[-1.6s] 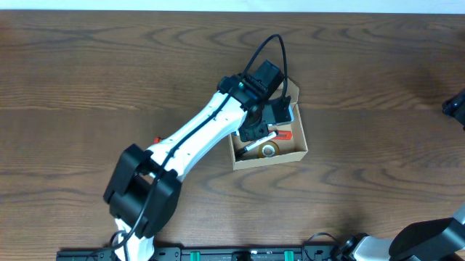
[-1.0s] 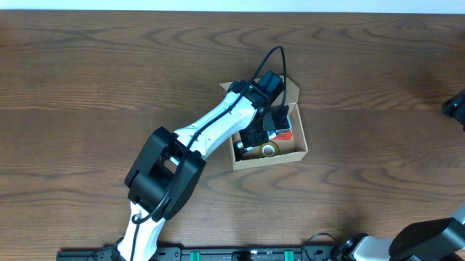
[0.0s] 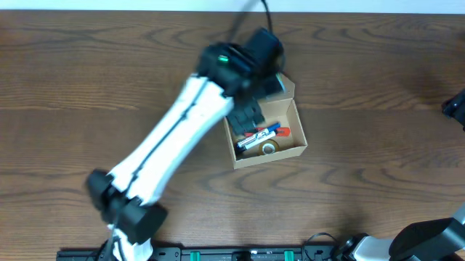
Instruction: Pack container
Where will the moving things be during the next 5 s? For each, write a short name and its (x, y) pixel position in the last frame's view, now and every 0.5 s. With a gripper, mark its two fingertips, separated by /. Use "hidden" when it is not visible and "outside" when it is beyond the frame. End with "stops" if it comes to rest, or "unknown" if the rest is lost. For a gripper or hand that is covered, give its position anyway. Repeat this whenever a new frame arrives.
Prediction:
red and black stapler: hidden hidden (158, 156) (158, 156) (158, 156) (158, 156) (162, 155) (167, 153) (188, 115) hidden (250, 105)
robot's left gripper: (229, 90)/(246, 124) (108, 68)/(154, 82) (120, 120)/(161, 126) (139, 146)/(172, 152) (140, 152)/(173, 155) (148, 153)/(170, 154) (148, 157)/(171, 159) (162, 157)/(165, 157) (185, 109)/(188, 111) (235, 101)/(238, 105) (250, 99)/(252, 103)

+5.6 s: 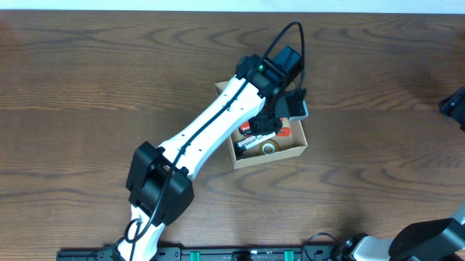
red and black stapler: (263, 125) (264, 132) (264, 139) stops
robot's left gripper: (264, 122)/(265, 127) (264, 135)/(265, 139) (266, 138)/(266, 142) (262, 136)/(264, 149) (235, 82)/(249, 114) (135, 40)/(139, 41) (135, 50)/(136, 50) (157, 76)/(157, 76) (168, 92)/(168, 92) (193, 95)/(193, 95) (197, 96)/(197, 96)
robot's right gripper: (443, 102)/outside (443, 102)/outside (443, 102)/outside (443, 102)/outside (429, 85)/(454, 98) (397, 65)/(397, 65) (374, 60)/(374, 60) (341, 63)/(341, 63) (322, 77)/(322, 77) (313, 85)/(313, 85) (312, 85)/(312, 85)

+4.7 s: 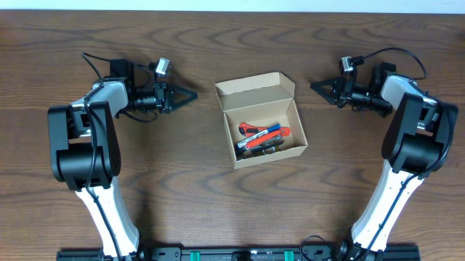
cardboard box with hinged lid: (262, 120) (262, 120) (262, 120) (262, 120) (263, 117) (263, 117) (264, 113) (264, 109) (264, 103) (266, 110) (268, 130)
robot's left gripper: (196, 96)/(196, 96) (200, 99)/(200, 99) (215, 115)/(215, 115) (229, 112)/(229, 112) (229, 107)/(229, 107) (229, 105)/(229, 105) (229, 98)/(229, 98) (230, 93)/(230, 93) (230, 84)/(230, 84) (232, 83)/(232, 83) (230, 101)/(231, 101)
robot's right gripper: (312, 86)/(312, 86) (312, 85)/(312, 85) (311, 85)/(311, 85) (303, 87)/(303, 87) (302, 91)/(302, 91) (297, 95)/(297, 95) (284, 94)/(284, 94) (285, 93)/(285, 93) (289, 85)/(289, 85) (297, 87)/(297, 87) (301, 95)/(301, 95)

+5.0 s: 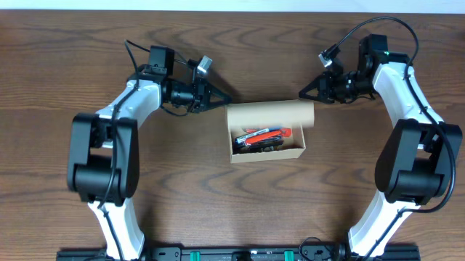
robot's left gripper: (230, 101)/(231, 101) (219, 107)/(226, 106) (136, 98)/(171, 100) (108, 97)/(147, 95) (107, 97)/(146, 95) (107, 97)/(146, 95) (107, 97)/(146, 95) (105, 92)/(145, 90) (99, 98)/(133, 94) (111, 144)/(148, 136) (112, 150)/(148, 141)
robot's right gripper: (301, 95)/(301, 95) (308, 89)/(308, 89) (311, 65)/(311, 65) (277, 95)/(277, 95) (285, 119)/(285, 119) (277, 132)/(277, 132) (272, 138)/(272, 138) (280, 109)/(296, 111) (357, 62)/(372, 64) (355, 123)/(375, 128) (351, 144)/(391, 154)

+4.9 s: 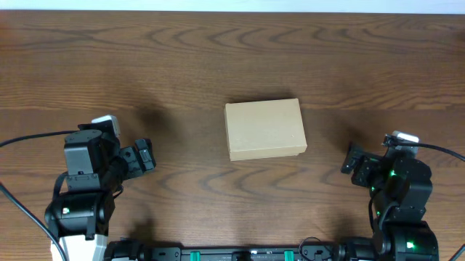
robot's left gripper: (112, 151)/(148, 142) (113, 142)/(152, 144) (101, 152)/(142, 150) (102, 160)/(143, 158) (106, 178)/(146, 176) stops
robot's right gripper: (352, 143)/(392, 153) (350, 149)/(389, 160) (338, 152)/(375, 156) (329, 154)/(367, 153) (329, 159)/(365, 161) (328, 154)/(369, 147) (321, 154)/(362, 143) (319, 149)/(360, 139) (321, 151)/(361, 143) stops

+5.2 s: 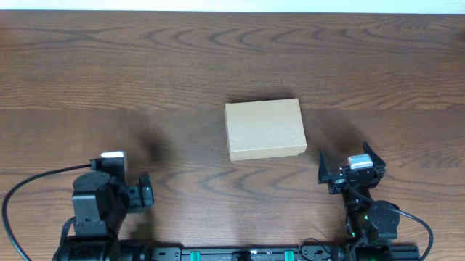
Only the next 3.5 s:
robot's left gripper: (106, 176)/(145, 174) (91, 148)/(135, 145) (95, 146)/(137, 142) (107, 151)/(145, 148) stops

